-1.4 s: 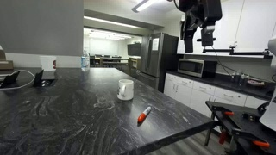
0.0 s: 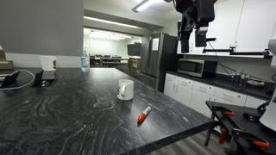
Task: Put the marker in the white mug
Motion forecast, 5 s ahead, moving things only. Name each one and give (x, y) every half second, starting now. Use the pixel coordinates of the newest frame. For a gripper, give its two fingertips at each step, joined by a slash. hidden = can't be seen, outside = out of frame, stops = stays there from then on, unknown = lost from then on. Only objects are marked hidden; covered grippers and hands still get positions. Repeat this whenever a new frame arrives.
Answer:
orange-capped marker: (144, 115) (144, 115) (144, 115) (144, 115) (144, 115) (144, 115) (144, 115) (144, 115) (144, 115) (144, 115) (143, 105)
gripper: (185, 53)/(200, 46) (167, 58)/(171, 56) (154, 69)/(148, 69) (150, 79)/(137, 79) (152, 90)/(137, 90) (154, 99)/(137, 99) (159, 108)/(141, 107) (160, 111)/(142, 109) (158, 110)/(141, 108) (151, 111)/(139, 110) (145, 110)/(142, 110)

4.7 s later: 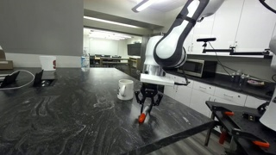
orange-capped marker: (144, 115) (142, 97) (140, 79) (138, 64) (132, 65) (126, 71) (125, 78) (125, 84) (126, 88) stops
gripper: (149, 112)/(142, 111) (143, 104)/(140, 104) (141, 78)/(138, 78) (137, 60)/(135, 60) (131, 59)/(129, 59) (126, 66)/(123, 66) (124, 71)/(122, 71) (125, 73)/(118, 74) (126, 71)/(111, 71) (131, 69)/(115, 68) (136, 65)/(121, 65)

